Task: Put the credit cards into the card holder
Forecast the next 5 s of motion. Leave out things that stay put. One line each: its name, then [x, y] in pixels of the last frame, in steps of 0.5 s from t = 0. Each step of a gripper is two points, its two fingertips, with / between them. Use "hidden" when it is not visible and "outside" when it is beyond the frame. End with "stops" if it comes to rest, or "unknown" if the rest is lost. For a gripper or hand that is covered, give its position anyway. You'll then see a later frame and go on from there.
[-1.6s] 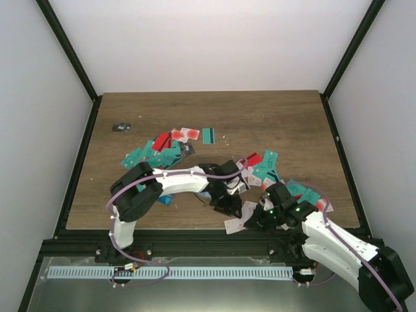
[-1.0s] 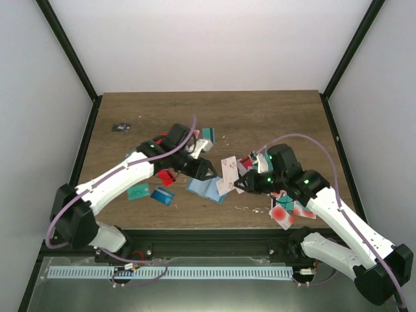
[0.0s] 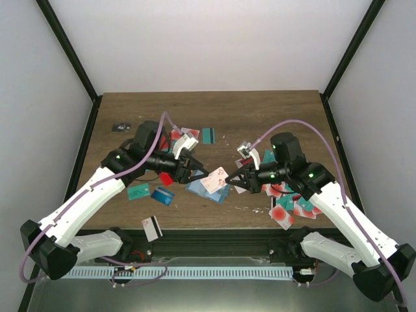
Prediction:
white floral card: [214, 180] [211, 174] [208, 169] [205, 154] [203, 140] [202, 131] [202, 130] [202, 128] [205, 146] [208, 164] [211, 181]
robot's left gripper: [203, 167]/[208, 175] [214, 181]/[215, 182] [211, 172]/[211, 172] [199, 145]/[199, 145] [203, 132]/[203, 132] [202, 129]/[202, 129] [200, 126]/[200, 125] [203, 127]/[203, 127] [198, 141]/[203, 138] [187, 167]/[192, 166] [185, 178]/[187, 178]
robot's right gripper: [226, 180]/[226, 180] [224, 180]/[224, 180] [222, 173]/[226, 168] [218, 161]/[225, 158] [209, 143]/[214, 144] [205, 132]/[207, 133] [209, 132]/[211, 132] [207, 131]/[207, 131] [212, 149]/[212, 149] [213, 174]/[213, 174] [213, 182]/[214, 183]

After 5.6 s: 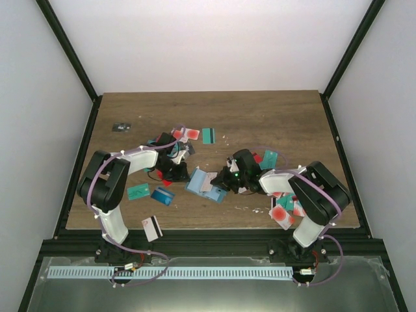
white floral card: [209, 182] [207, 181] [207, 182] [209, 183] [207, 183] [205, 182] [200, 181] [198, 181] [197, 181] [199, 182] [202, 185]
robot's left gripper: [187, 180]/[190, 180] [189, 181]/[191, 181] [189, 181]/[191, 181] [189, 181]/[191, 181] [189, 182]/[191, 181] [189, 182]/[191, 181] [189, 184]/[191, 183] [187, 184]/[189, 183] [186, 184]/[188, 184] [183, 185]/[185, 185] [166, 187]/[177, 185]
robot's right gripper: [211, 183]/[211, 183] [209, 182]/[209, 182] [210, 183]/[210, 183] [211, 185]/[212, 185] [209, 185]/[209, 185] [207, 184]/[207, 184] [202, 182]/[203, 182] [201, 182]/[201, 182] [200, 182]/[202, 184] [198, 180]/[207, 185] [201, 182]/[214, 188]

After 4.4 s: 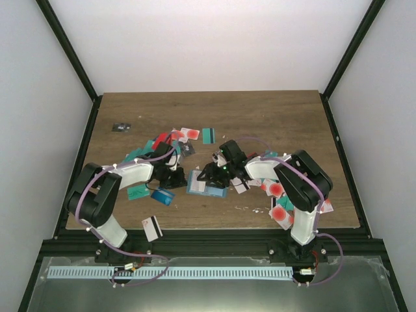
white floral card: [198, 181] [202, 185] [205, 188] hidden [205, 187] stops
white card with black stripe: [152, 228] [152, 228] [152, 228] [152, 228] [152, 228] [152, 228] [152, 228] [151, 225] [162, 202] [202, 159] [211, 148]
robot's left gripper: [184, 185]/[187, 184] [168, 187]/[179, 185] [149, 197]/[161, 194] [138, 210]/[145, 206] [141, 204]/[148, 200] [143, 202]/[151, 198] [142, 202]/[150, 199] [141, 203]/[149, 200] [147, 183]/[156, 180] [176, 170]/[183, 166] [196, 152]/[200, 148]
robot's right gripper: [197, 179]/[206, 185] [200, 182]/[213, 188] [193, 186]/[209, 189] [169, 221]/[183, 221] [165, 234]/[177, 235] [160, 234]/[171, 236] [153, 235]/[161, 236] [154, 234]/[154, 234] [163, 207]/[163, 207] [207, 165]/[208, 165] [216, 156]/[216, 156]

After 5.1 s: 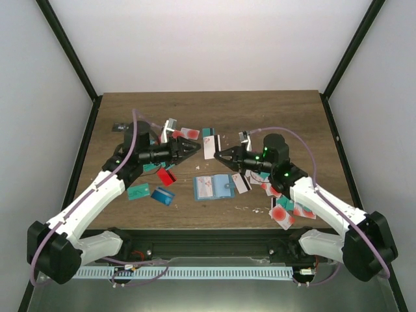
white card with black stripe: [212, 147] [211, 144] [211, 142] [209, 160] [209, 179] [211, 183] [212, 183] [214, 183] [216, 183] [218, 184] [220, 185]
robot's left gripper: [197, 151]/[201, 147] [201, 148]/[204, 145] [208, 146]/[208, 146] [206, 165]/[207, 165] [206, 183]/[207, 183] [209, 184]/[209, 184] [212, 185]/[212, 185] [212, 184]/[213, 184] [214, 184]/[214, 184] [216, 186]/[216, 186] [218, 187]/[218, 187]
robot's right gripper: [215, 155]/[215, 155] [215, 153]/[215, 153] [215, 151]/[215, 153] [222, 165]/[230, 170] [231, 182]/[239, 185] [233, 184]/[240, 187] [230, 188]/[235, 190] [229, 189]/[234, 191] [228, 191]/[232, 194] stops

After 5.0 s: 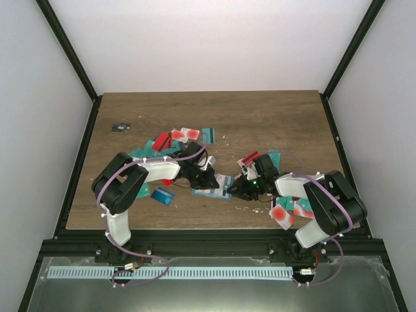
white floral card: [203, 185] [202, 186] [200, 186] [201, 185] [201, 185] [201, 185] [201, 186] [201, 187] [200, 187] [195, 188] [173, 190]
white card with black stripe: [220, 185] [220, 185] [219, 185] [218, 186] [218, 186] [218, 186] [219, 185] [216, 183] [212, 182] [205, 185] hidden
light blue card holder: [212, 185] [211, 186] [209, 187] [210, 187] [210, 187] [210, 187] [210, 187] [210, 185] [208, 184] [203, 187] [182, 192]
robot's left gripper: [218, 187]/[218, 187] [216, 189]/[220, 189] [210, 191]/[220, 189] [210, 186]/[212, 186] [212, 187]/[212, 187] [212, 188]/[212, 189] [212, 189]/[212, 189] [212, 183]/[212, 183] [198, 179]/[199, 178] [184, 186]/[185, 186] [178, 190]/[179, 190]
robot's right gripper: [227, 191]/[231, 194] [226, 190]/[231, 192] [226, 185]/[232, 187] [226, 190]/[232, 193] [224, 189]/[229, 192] [222, 191]/[227, 195] [217, 189]/[222, 192] [212, 184]/[218, 187] [208, 182]/[214, 185] [189, 187]/[199, 187] [178, 194]/[190, 191]

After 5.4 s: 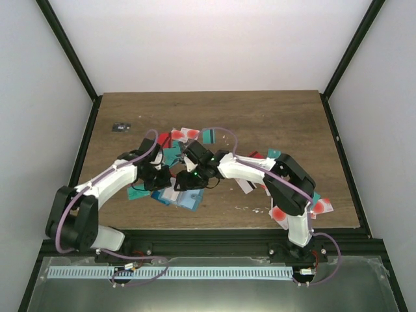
teal card: hidden [153, 163] [153, 163] [153, 163] [153, 163] [153, 163] [153, 163] [151, 163] [151, 168] [151, 173] [151, 174]
robot's left gripper: [170, 185]/[171, 185] [155, 179]/[157, 178] [157, 168]/[162, 166] [134, 169]/[141, 166] [136, 167]/[146, 163] [141, 153]/[150, 149] [140, 156]/[148, 153] [143, 158]/[150, 155] [149, 161]/[155, 158] [161, 167]/[166, 164] [151, 151]/[159, 148]
robot's right gripper: [175, 190]/[186, 188] [162, 186]/[171, 186] [187, 161]/[197, 162] [219, 189]/[232, 190] [220, 193]/[232, 196] [188, 156]/[198, 163] [164, 158]/[173, 164] [156, 157]/[165, 163] [152, 161]/[160, 167] [168, 153]/[176, 159] [176, 156]/[185, 161]

